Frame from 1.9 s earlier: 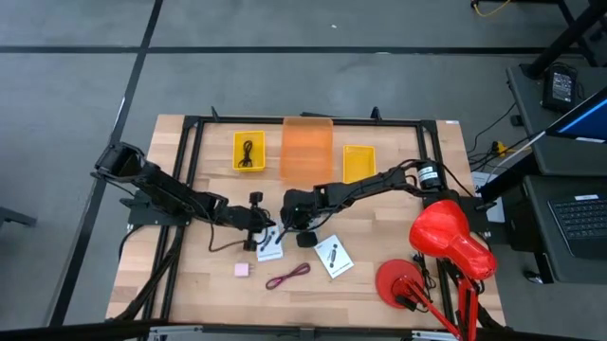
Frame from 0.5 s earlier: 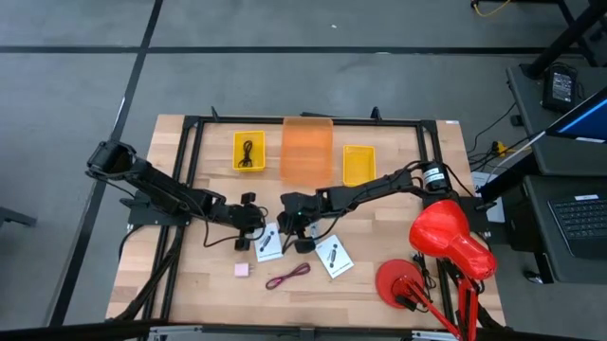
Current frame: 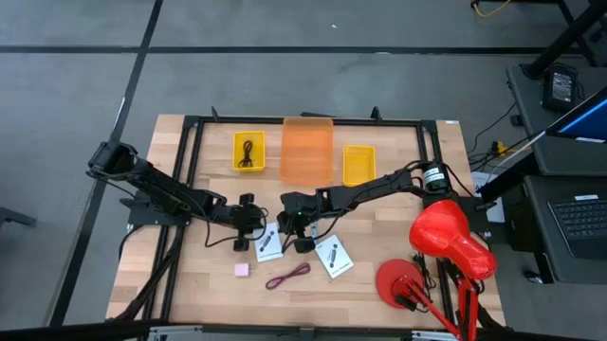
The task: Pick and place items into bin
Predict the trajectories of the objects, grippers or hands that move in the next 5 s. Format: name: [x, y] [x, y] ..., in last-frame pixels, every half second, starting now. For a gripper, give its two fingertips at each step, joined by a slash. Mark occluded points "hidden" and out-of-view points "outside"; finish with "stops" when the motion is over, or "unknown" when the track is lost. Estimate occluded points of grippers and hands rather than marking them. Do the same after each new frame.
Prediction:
white product box: [267, 242] [271, 239] [274, 236] [275, 236] [275, 237] [275, 237] [275, 237] [275, 237] [277, 236] stops

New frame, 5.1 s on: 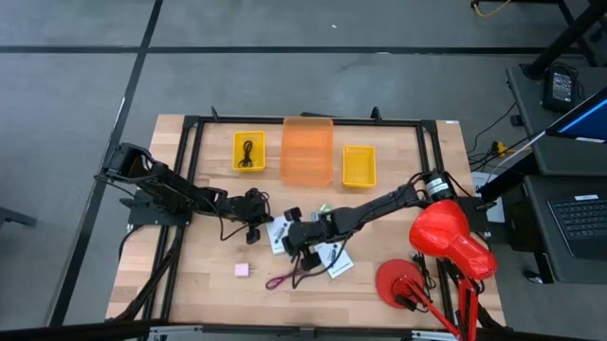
white product box: [281, 234] [281, 234] [281, 234] [281, 234] [281, 234] [281, 234] [281, 234] [281, 232] [281, 232] [289, 223] [296, 214]
robot's right gripper: [285, 243]/[285, 243] [288, 254]/[286, 245] [289, 258]/[287, 246] [291, 257]/[289, 246] [292, 249]/[291, 240] [293, 258]/[289, 247] [292, 248]/[290, 239] [287, 240]/[285, 232] [285, 237]/[284, 232] [290, 233]/[290, 232] [297, 221]/[296, 220]

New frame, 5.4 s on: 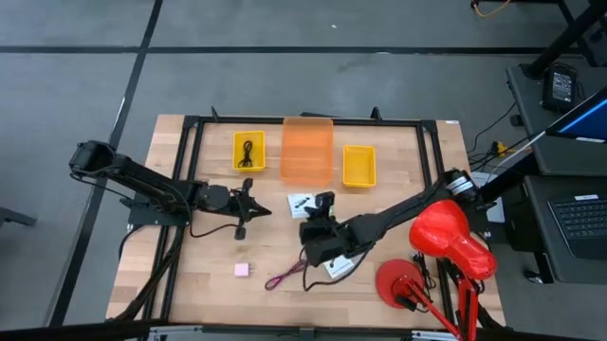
white product box: [303, 207] [305, 186] [307, 165] [309, 149] [306, 151] [305, 154] stops
robot's right gripper: [306, 210]/[306, 208] [313, 182]/[314, 181] [314, 160]/[314, 158] [310, 152]/[311, 151] [306, 146]/[306, 144] [306, 151]/[305, 150] [308, 155]/[307, 147] [305, 162]/[305, 152] [305, 164]/[306, 153] [320, 163]/[320, 163] [325, 181]/[325, 181]

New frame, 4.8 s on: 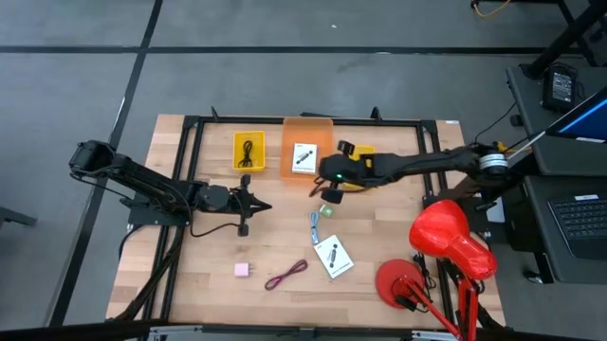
green charger plug: [326, 210] [326, 210] hidden hidden hidden hidden hidden hidden hidden hidden [340, 190]
robot's right gripper: [323, 170]/[323, 170] [328, 199]/[328, 199] [330, 211]/[330, 210] [325, 218]/[327, 205] [323, 223]/[328, 206] [322, 219]/[328, 204] [322, 217]/[328, 202] [325, 212]/[327, 206] [326, 215]/[327, 209] [324, 205]/[325, 198] [333, 198]/[334, 191]

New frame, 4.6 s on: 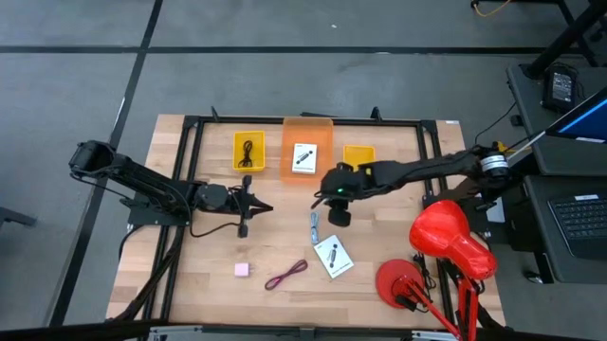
green charger plug: hidden [340, 190] [348, 187] [357, 175] [363, 161] [365, 159] hidden hidden hidden hidden hidden
robot's right gripper: [326, 203]/[327, 196] [334, 197]/[335, 190] [344, 193]/[345, 186] [351, 180]/[352, 173] [360, 159]/[365, 154] [360, 162]/[365, 158] [359, 159]/[364, 155] [361, 159]/[366, 155] [358, 166]/[362, 162] [354, 168]/[359, 163] [349, 169]/[360, 159]

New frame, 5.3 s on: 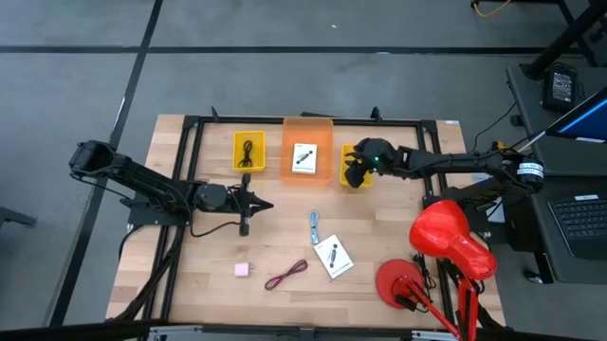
robot's left gripper: [274, 206]/[274, 206] [274, 206]/[274, 206] [270, 226]/[270, 226] [274, 244]/[274, 244] [277, 273]/[277, 273] [282, 281]/[282, 283] [286, 270]/[286, 280] [285, 268]/[286, 279] [281, 269]/[283, 280] [276, 267]/[277, 273] [278, 264]/[278, 265]
robot's right gripper: [346, 162]/[352, 157] [332, 172]/[332, 171] [329, 188]/[329, 188] [322, 203]/[322, 203] [320, 204]/[320, 204] stops

